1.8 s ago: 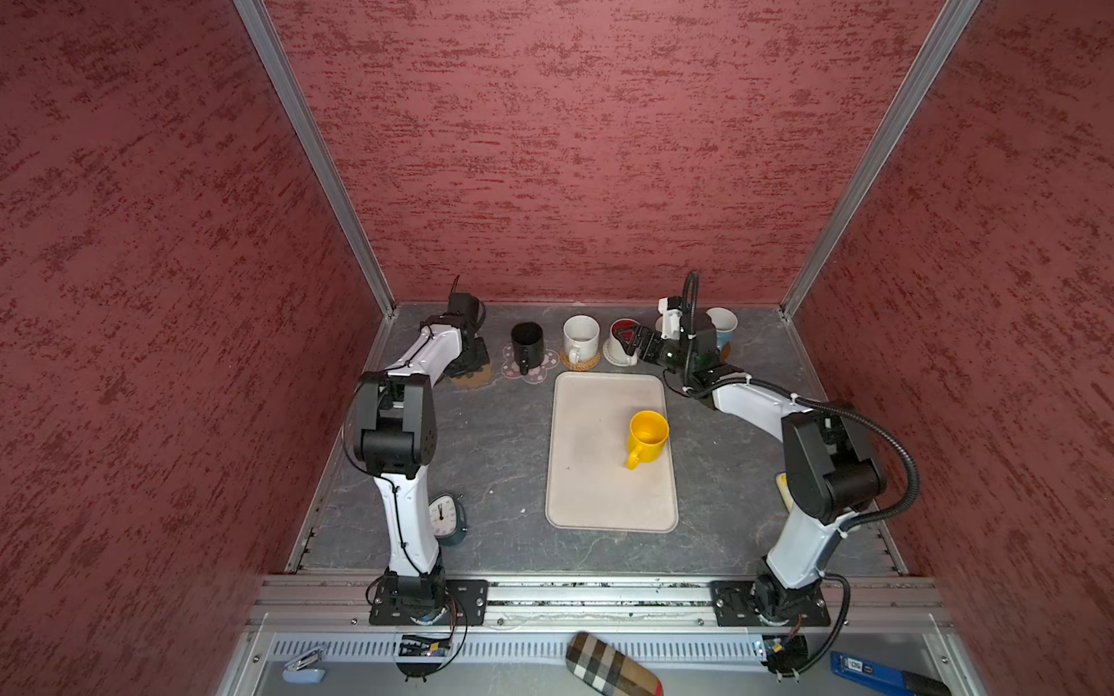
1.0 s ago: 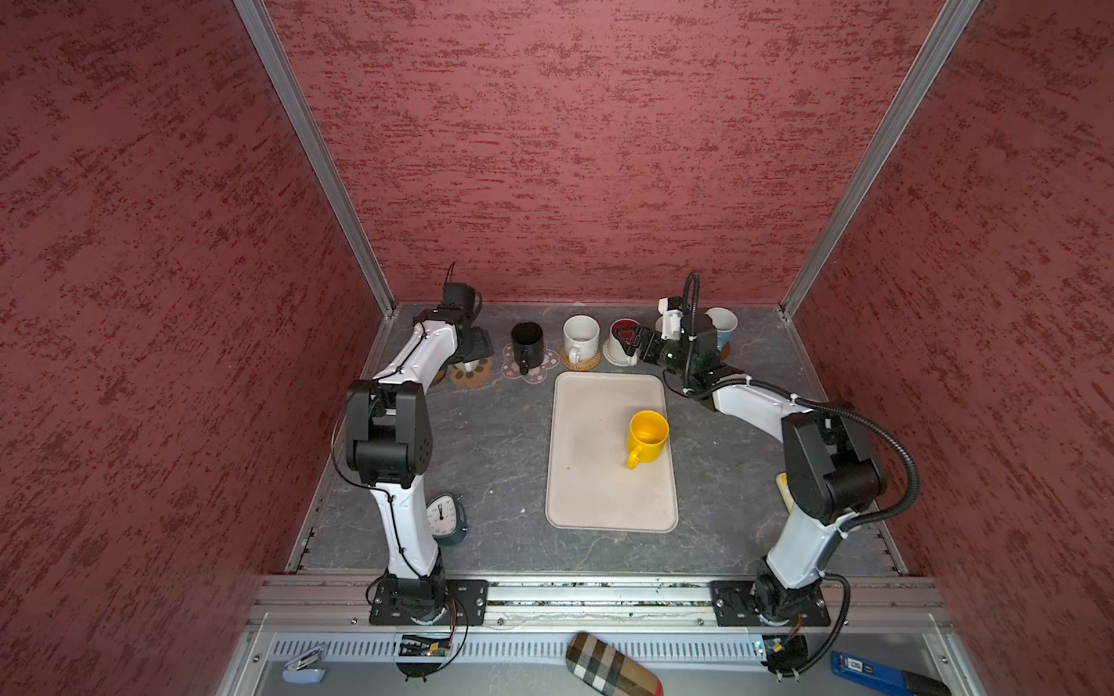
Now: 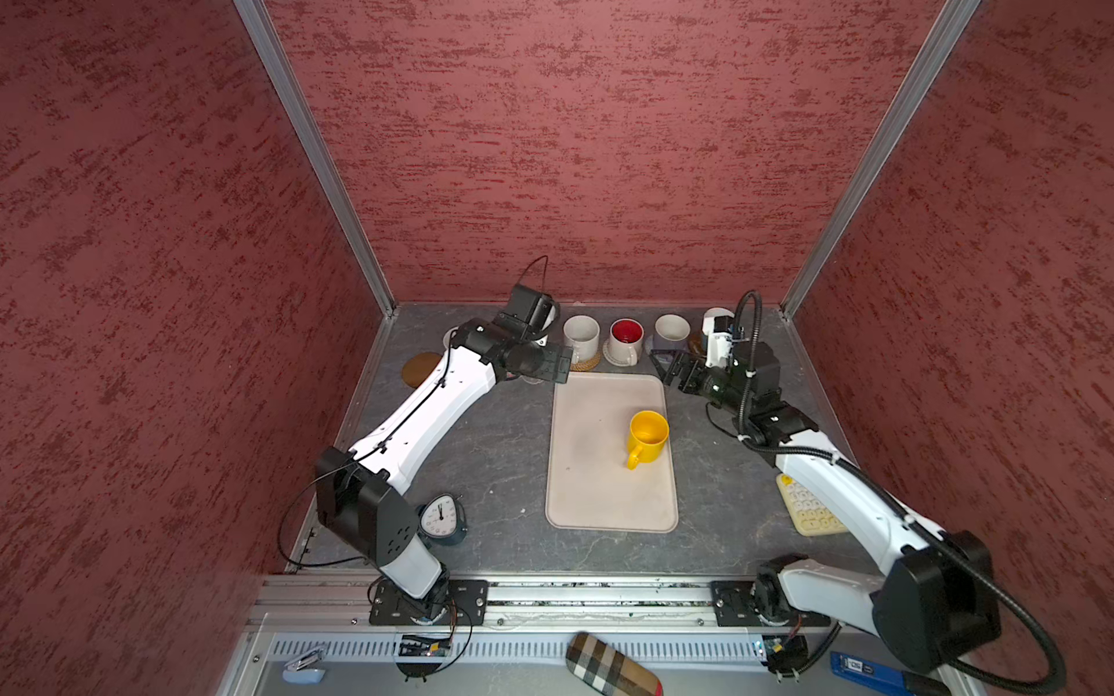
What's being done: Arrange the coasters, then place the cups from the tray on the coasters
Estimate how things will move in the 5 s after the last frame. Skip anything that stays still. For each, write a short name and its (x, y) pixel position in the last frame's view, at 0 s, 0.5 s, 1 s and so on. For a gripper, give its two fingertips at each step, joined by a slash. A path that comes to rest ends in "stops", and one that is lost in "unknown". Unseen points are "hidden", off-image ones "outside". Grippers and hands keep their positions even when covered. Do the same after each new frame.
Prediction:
yellow mug: (648, 437) (648, 437) (648, 437) (648, 437) (648, 437) (648, 437) (644, 431) (630, 418) (571, 397) (507, 381) (442, 366)
robot's left gripper: (522, 357)/(565, 366) (571, 386)/(609, 405) (605, 423)/(636, 443) (618, 445)/(643, 462) (626, 458)/(643, 470) (633, 455)/(639, 459) (631, 453)/(637, 457) (615, 434)/(622, 438) (545, 394)/(552, 395) (461, 377)/(469, 375) (437, 379)/(444, 377)
robot's right gripper: (650, 354)/(680, 360) (670, 383)/(703, 393) (692, 404)/(725, 421) (701, 402)/(731, 421) (701, 400)/(731, 420) (701, 402)/(731, 421) (703, 398)/(733, 416) (703, 395)/(733, 409) (679, 371)/(707, 380) (626, 352)/(653, 357) (591, 344)/(617, 347)

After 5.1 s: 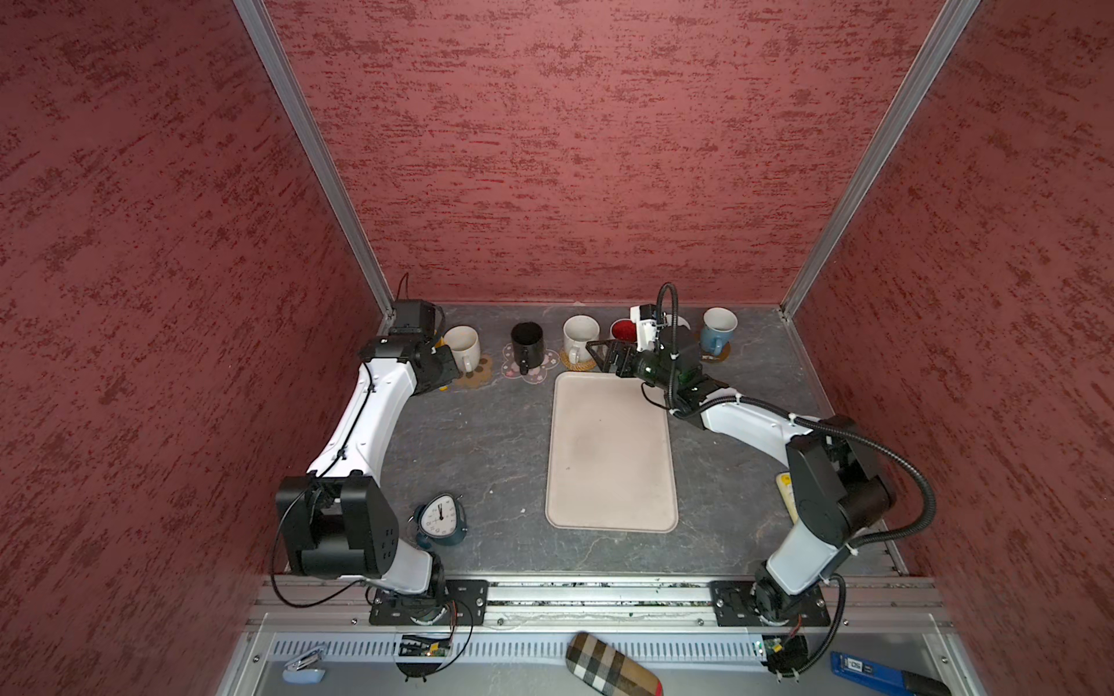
yellow mug: (433, 364) (416, 355) stops
robot's left gripper: (436, 378)/(443, 375) (424, 363)/(430, 361) (421, 369)/(427, 367) (417, 372)/(423, 369) (419, 373)/(424, 370) (422, 373)/(427, 371) (423, 373)/(429, 371) (420, 373)/(434, 368) (410, 370)/(441, 359) (389, 341)/(431, 324) (426, 354)/(468, 340)
robot's right gripper: (588, 344)/(615, 346) (575, 332)/(599, 332) (571, 338)/(595, 338) (568, 338)/(592, 338) (568, 339)/(591, 339) (567, 340)/(591, 339) (567, 341)/(590, 340) (567, 341)/(590, 340) (567, 341)/(590, 339) (573, 328)/(597, 326) (604, 340)/(631, 339)

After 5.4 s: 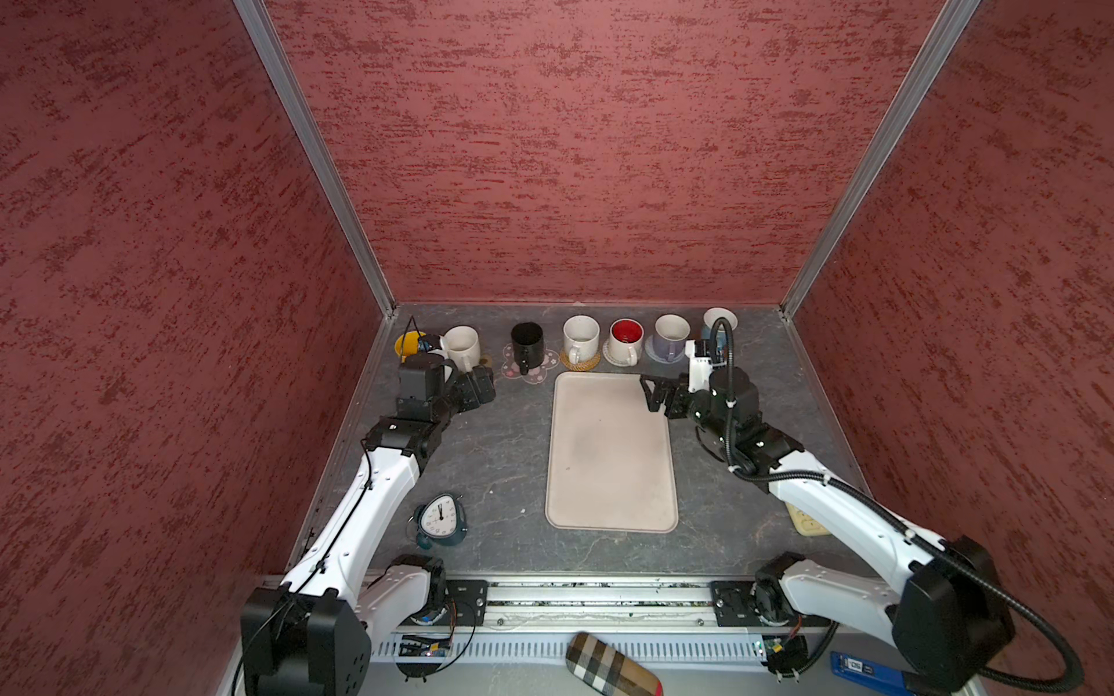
robot's left gripper: (449, 384)/(490, 372) (463, 384)/(502, 378) (452, 393)/(490, 390) (449, 382)/(486, 377) (449, 390)/(487, 389) (445, 399)/(487, 401) (433, 367)/(476, 366) (434, 389)/(475, 386) stops
robot's right gripper: (642, 378)/(679, 376) (684, 399)/(730, 398) (722, 383)/(768, 392) (730, 379)/(773, 389) (734, 386)/(778, 397) (736, 396)/(781, 407) (732, 395)/(777, 404) (734, 381)/(777, 389) stops

